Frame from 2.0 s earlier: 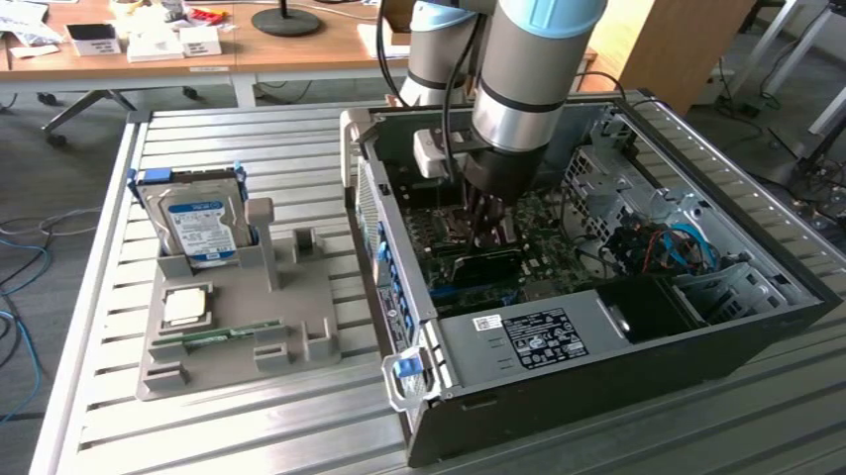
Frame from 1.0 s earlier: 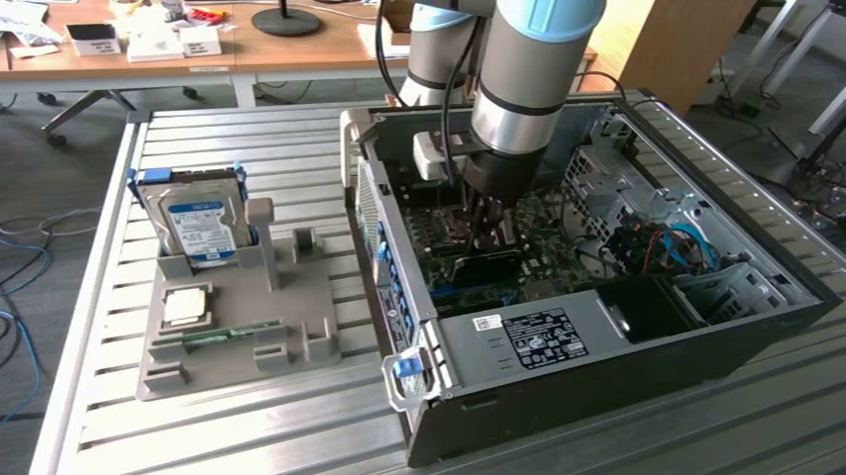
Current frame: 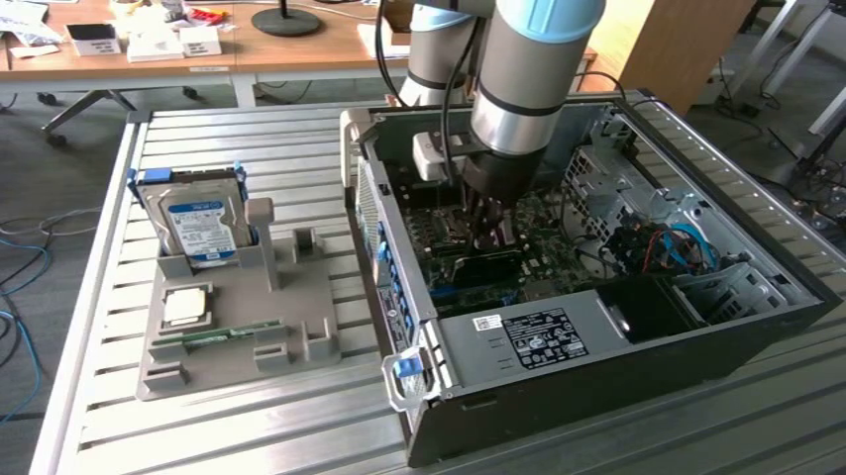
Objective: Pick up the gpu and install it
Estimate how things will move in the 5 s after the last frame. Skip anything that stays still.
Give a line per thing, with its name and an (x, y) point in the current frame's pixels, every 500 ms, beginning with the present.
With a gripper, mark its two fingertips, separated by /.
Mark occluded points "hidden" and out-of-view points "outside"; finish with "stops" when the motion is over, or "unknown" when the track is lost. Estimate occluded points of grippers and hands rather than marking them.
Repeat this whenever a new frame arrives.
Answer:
gripper: (474, 252)/(474, 253) (474, 252)/(474, 253) (474, 253)/(474, 253) (473, 253)/(474, 253) (473, 253)/(474, 253) (473, 253)/(474, 253) (473, 253)/(474, 253) (475, 246)/(475, 247) (478, 237)/(478, 238) (481, 227)/(481, 227) (483, 217)/(483, 217)

